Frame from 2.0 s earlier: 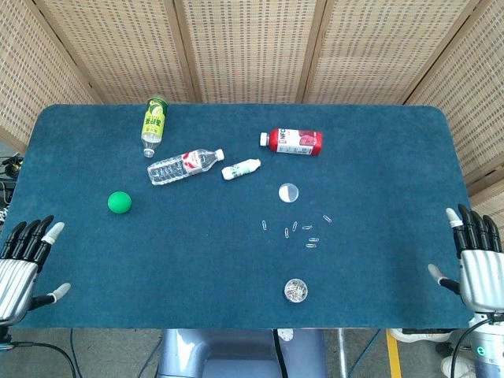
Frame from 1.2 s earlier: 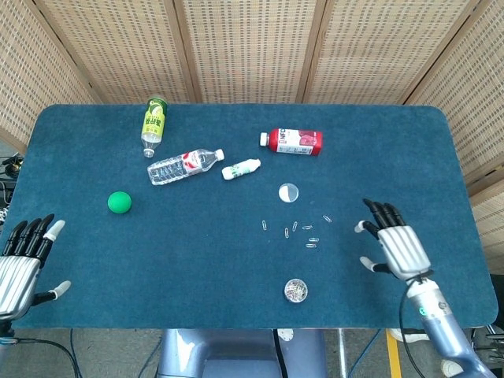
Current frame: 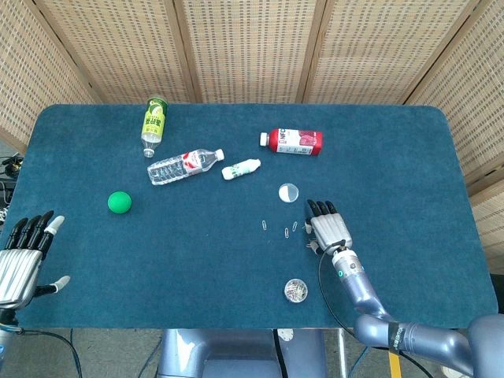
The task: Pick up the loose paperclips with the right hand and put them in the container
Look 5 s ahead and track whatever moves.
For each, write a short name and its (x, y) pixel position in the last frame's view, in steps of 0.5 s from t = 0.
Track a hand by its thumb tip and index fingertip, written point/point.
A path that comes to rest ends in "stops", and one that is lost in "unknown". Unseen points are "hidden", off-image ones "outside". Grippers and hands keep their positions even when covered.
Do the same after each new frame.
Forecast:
metal paperclip: (313, 239) hidden hidden hidden hidden hidden hidden hidden (296, 291) stops
right robot hand: (311, 243)/(309, 232) (312, 243)/(310, 236) (312, 242)/(311, 237) (313, 240)/(312, 236) (312, 242)/(311, 239) (302, 267)/(301, 264) (296, 287)/(294, 283) (301, 281)/(295, 272) (308, 263)/(297, 247) (311, 244)/(309, 234) (312, 245)/(311, 236)

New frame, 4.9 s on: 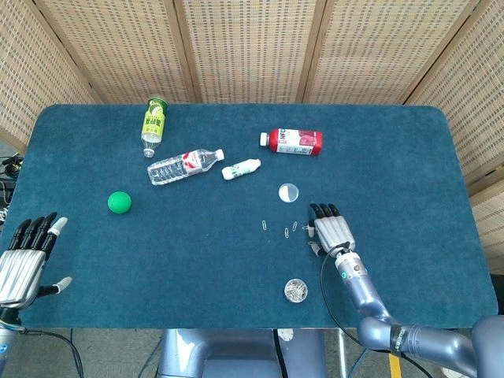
right robot hand: (313, 245)/(311, 235) (312, 246)/(310, 240) (312, 244)/(311, 240) (312, 242)/(310, 239) (311, 241)/(310, 238) (301, 260)/(299, 257) (293, 282)/(290, 279) (294, 290)/(291, 286) (298, 289)/(295, 285) (301, 288)/(297, 281) (302, 283)/(296, 271)

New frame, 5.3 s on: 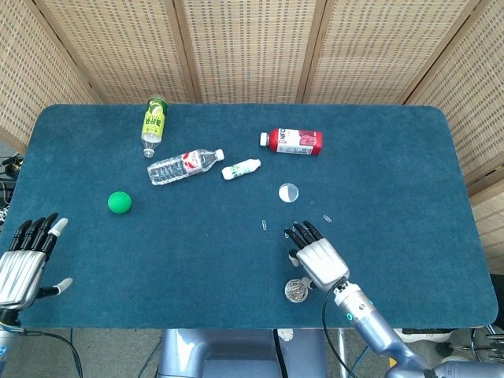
right robot hand: (303, 280)/(296, 265) (316, 246)/(311, 231) (315, 223)/(314, 213) (308, 228)/(306, 220) (307, 229)/(306, 223) (306, 230)/(305, 225) (306, 230)/(305, 227) (307, 230)/(306, 227) (304, 239)/(303, 236) (295, 273)/(293, 270) (293, 290)/(291, 287)

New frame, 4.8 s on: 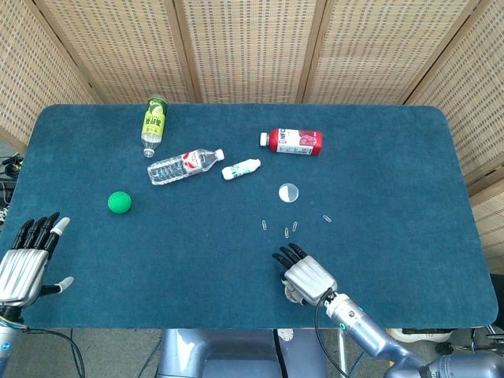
metal paperclip: (295, 226) (295, 226) (295, 226) hidden (295, 226) hidden (295, 227) (298, 226) (306, 228) (313, 232) (314, 233)
clear round plastic lid: (288, 193) (288, 193) (288, 193) (288, 193) (288, 193) (288, 193) (288, 193) (289, 193) (293, 193) (299, 192) (300, 192)
right robot hand: (292, 291)/(290, 287) (295, 290)/(293, 287) (299, 293)/(289, 282) (299, 269)/(288, 255) (298, 237)/(291, 223) (298, 232)/(289, 221) (297, 229)/(294, 224) (301, 229)/(298, 224) (309, 230)/(307, 226) (317, 233)/(315, 229) (316, 229)/(313, 223)

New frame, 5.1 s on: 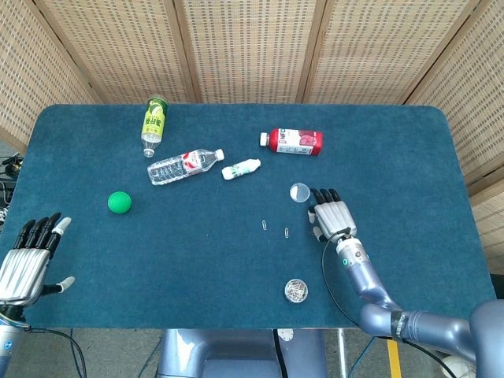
metal paperclip: (314, 233) (314, 233) (314, 233) (314, 233) (314, 233) (314, 234) (314, 233) (314, 234) (306, 243) (298, 265) hidden
right robot hand: (315, 228)/(312, 221) (312, 234)/(310, 224) (313, 236)/(312, 228) (314, 237)/(313, 229) (313, 237)/(313, 231) (313, 236)/(314, 232) (314, 234)/(314, 231) (314, 235)/(314, 232) (307, 245)/(306, 241) (299, 271)/(297, 267) (298, 291)/(296, 287)

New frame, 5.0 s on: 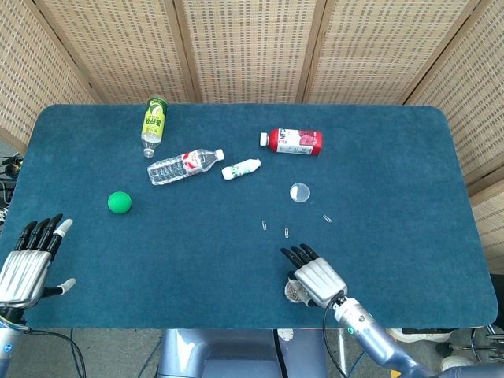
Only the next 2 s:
right robot hand: (298, 291)/(296, 287) (296, 292)/(293, 288) (294, 292)/(291, 288) (302, 285)/(295, 270) (329, 261)/(310, 213)

